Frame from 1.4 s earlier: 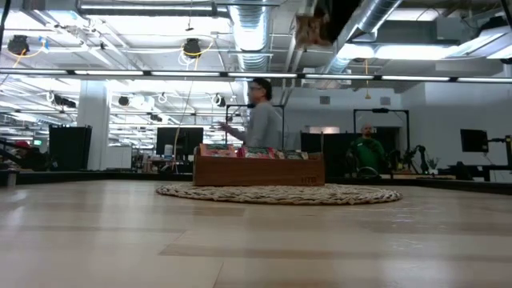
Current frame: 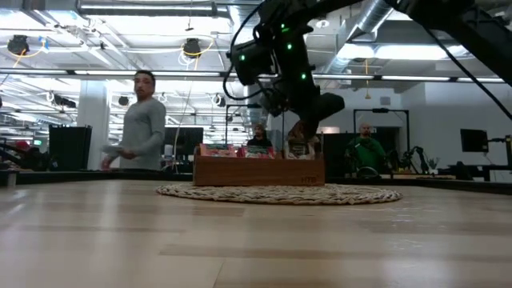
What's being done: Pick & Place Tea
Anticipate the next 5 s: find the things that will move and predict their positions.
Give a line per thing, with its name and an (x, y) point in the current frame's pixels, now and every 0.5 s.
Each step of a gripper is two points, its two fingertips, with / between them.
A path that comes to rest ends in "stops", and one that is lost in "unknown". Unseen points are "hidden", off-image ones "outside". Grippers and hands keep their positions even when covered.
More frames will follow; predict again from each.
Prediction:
beige tea packet: (299, 136) (293, 123) (303, 131) (312, 142) (306, 146) (297, 156) stops
robot's left gripper: outside outside outside outside outside outside outside (130, 7)/(129, 3) (122, 48)/(119, 44) (121, 60)/(119, 56) (130, 74)/(129, 70)
robot's right gripper: (314, 135)/(314, 135) (308, 120)/(308, 120) (309, 117)/(309, 117) (328, 135)/(328, 135) (323, 136)/(320, 135) (312, 125)/(306, 122) (304, 22)/(303, 25) outside (385, 15)/(380, 20) (396, 56)/(390, 60) (406, 70)/(400, 75)

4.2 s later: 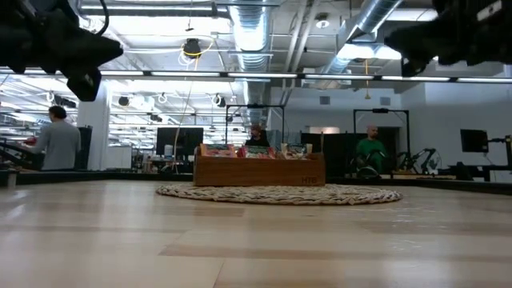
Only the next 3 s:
robot's left gripper: (122, 50)/(119, 46) (123, 62)/(121, 59) (130, 75)/(129, 72) stops
robot's right gripper: (389, 32)/(384, 37) (398, 62)/(393, 65) (407, 74)/(400, 78) stops

